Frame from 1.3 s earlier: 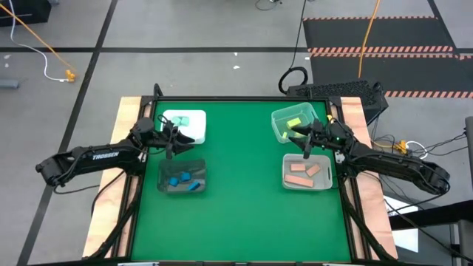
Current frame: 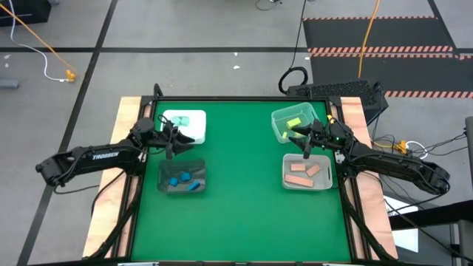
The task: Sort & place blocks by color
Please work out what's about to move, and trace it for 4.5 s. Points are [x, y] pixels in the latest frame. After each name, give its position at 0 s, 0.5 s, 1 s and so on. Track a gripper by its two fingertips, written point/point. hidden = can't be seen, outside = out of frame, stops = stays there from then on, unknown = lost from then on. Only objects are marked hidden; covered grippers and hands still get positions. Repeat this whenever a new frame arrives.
robot's left gripper: [195, 141]/[194, 147] [195, 141]/[194, 147] [195, 141]/[194, 147] [195, 141]/[194, 147] [195, 141]/[194, 147] [195, 141]/[194, 147] [193, 140]/[190, 147] [178, 136]/[174, 147] [170, 137]/[165, 149] [169, 137]/[164, 149]
robot's right gripper: [289, 140]/[291, 132] [289, 140]/[291, 132] [289, 140]/[291, 132] [289, 140]/[291, 132] [289, 140]/[291, 132] [289, 140]/[291, 132] [289, 140]/[291, 132] [289, 140]/[291, 132] [292, 135]/[294, 127] [307, 123]/[311, 114]

